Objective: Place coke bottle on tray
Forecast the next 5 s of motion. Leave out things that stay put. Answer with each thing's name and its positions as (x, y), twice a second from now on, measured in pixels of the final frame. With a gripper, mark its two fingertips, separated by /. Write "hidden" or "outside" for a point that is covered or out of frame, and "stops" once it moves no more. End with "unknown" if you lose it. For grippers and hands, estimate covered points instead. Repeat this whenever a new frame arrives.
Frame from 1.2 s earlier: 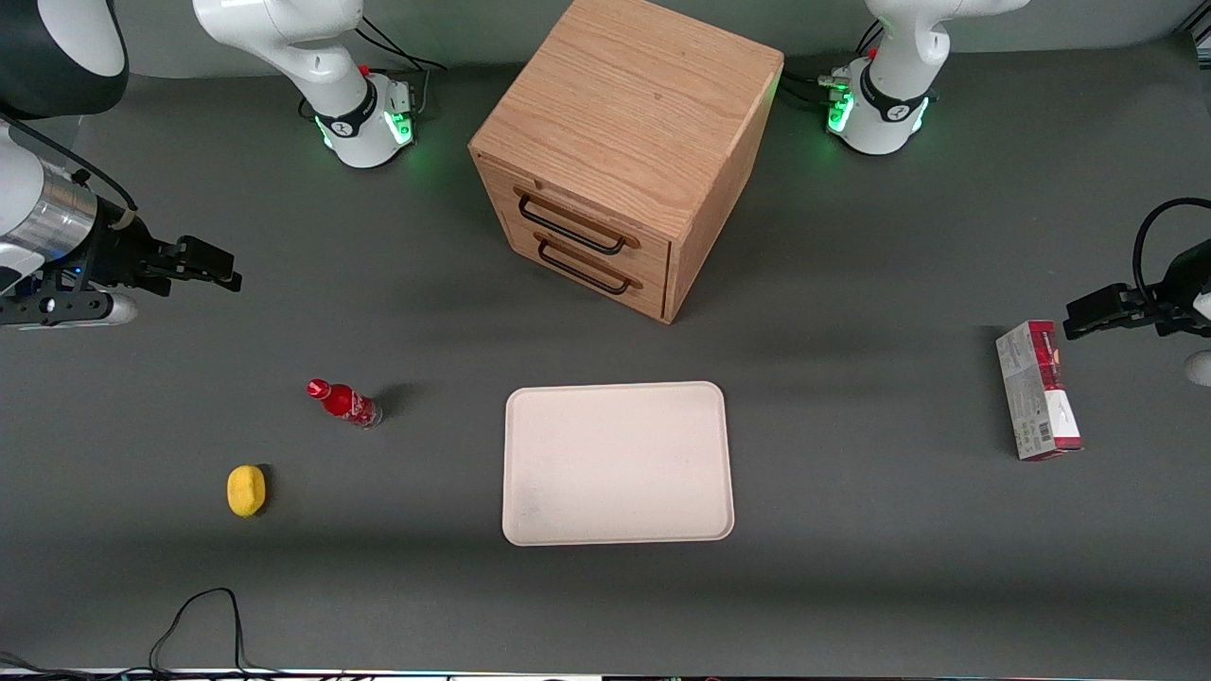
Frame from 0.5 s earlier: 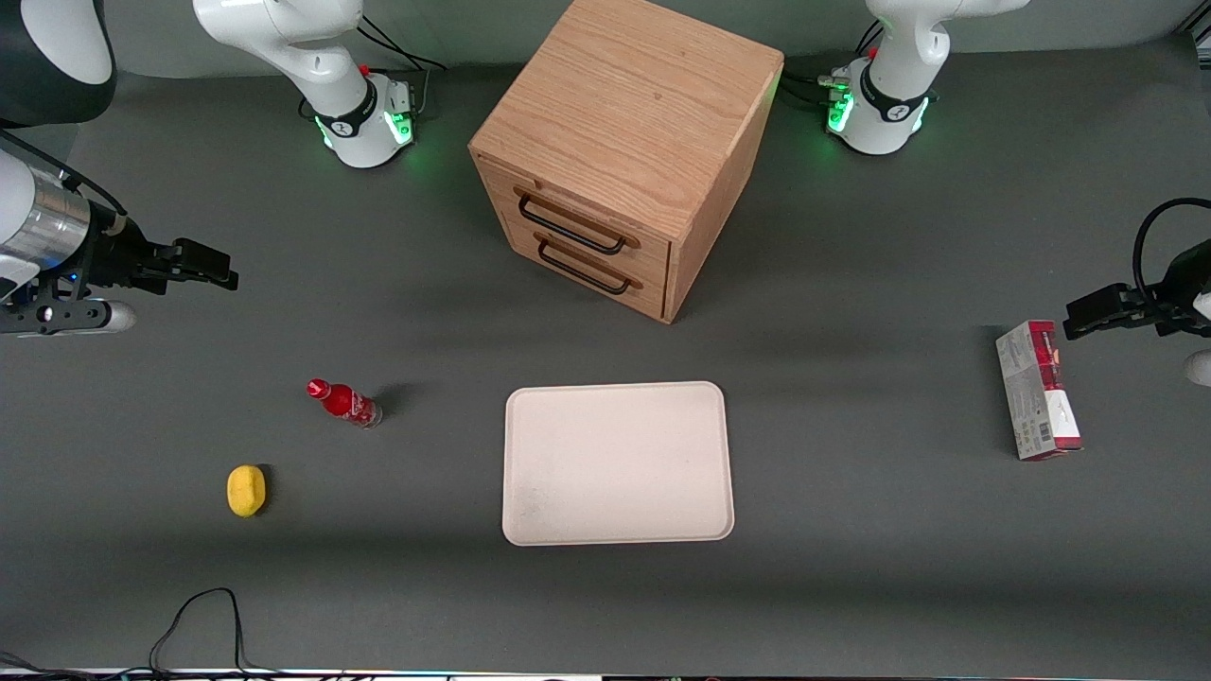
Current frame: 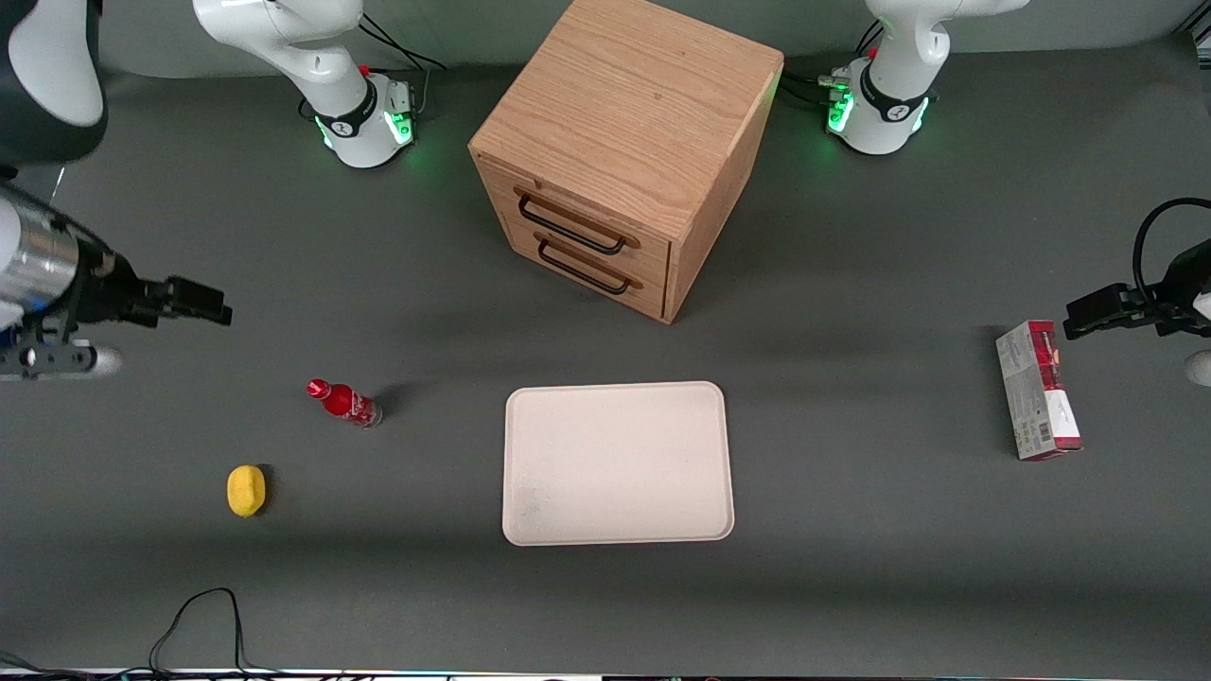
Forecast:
red coke bottle: (346, 403) (346, 403) (346, 403) (346, 403) (346, 403) (346, 403) (346, 403) (349, 405) (323, 393) (360, 404) (438, 431)
gripper: (162, 324)/(229, 322) (192, 371)/(258, 371) (223, 376)/(284, 377) (259, 381)/(314, 382) (290, 388)/(343, 388) (297, 387)/(349, 385) (307, 388)/(345, 385) (318, 388)/(336, 387) (288, 382)/(307, 381) (246, 353)/(268, 354) (350, 398)/(371, 402)

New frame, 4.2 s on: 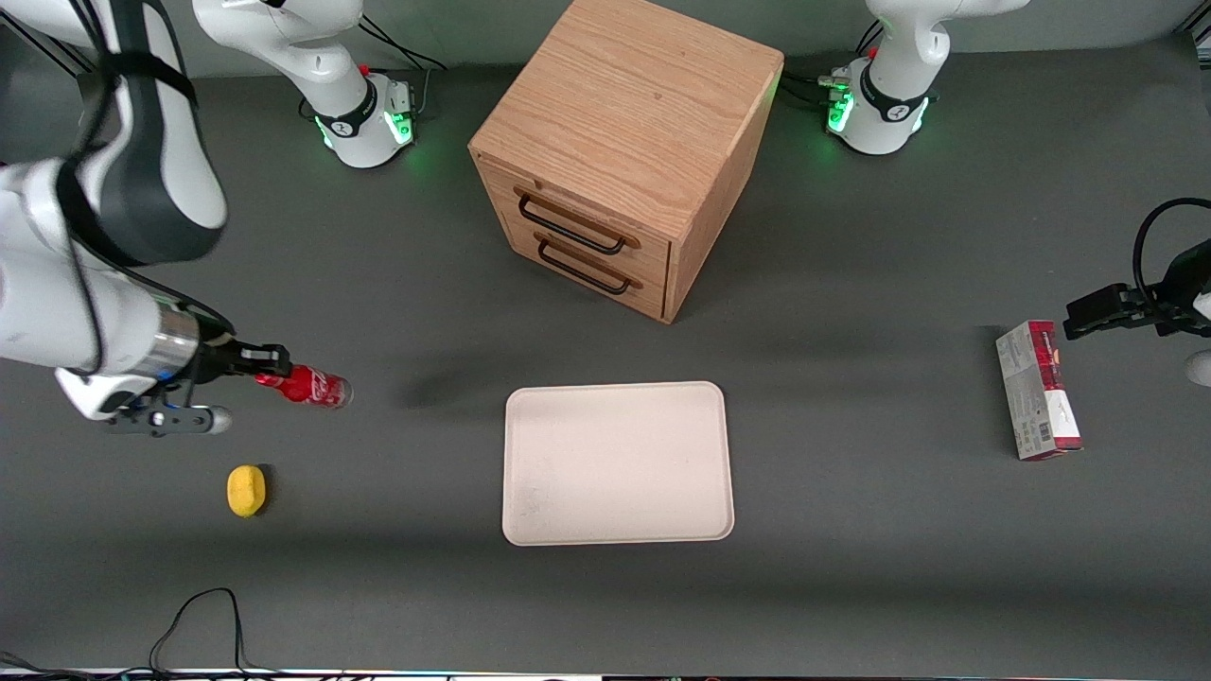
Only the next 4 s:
red coke bottle: (308, 386) (387, 414) (466, 441) (524, 470) (522, 483) stops
gripper: (266, 369)/(286, 369) (259, 362)/(282, 364) (422, 424)/(442, 429) (502, 453)/(520, 460) (501, 465)/(518, 471) (493, 463)/(525, 475) (434, 426)/(494, 438) (298, 355)/(361, 358) (224, 302)/(286, 297)

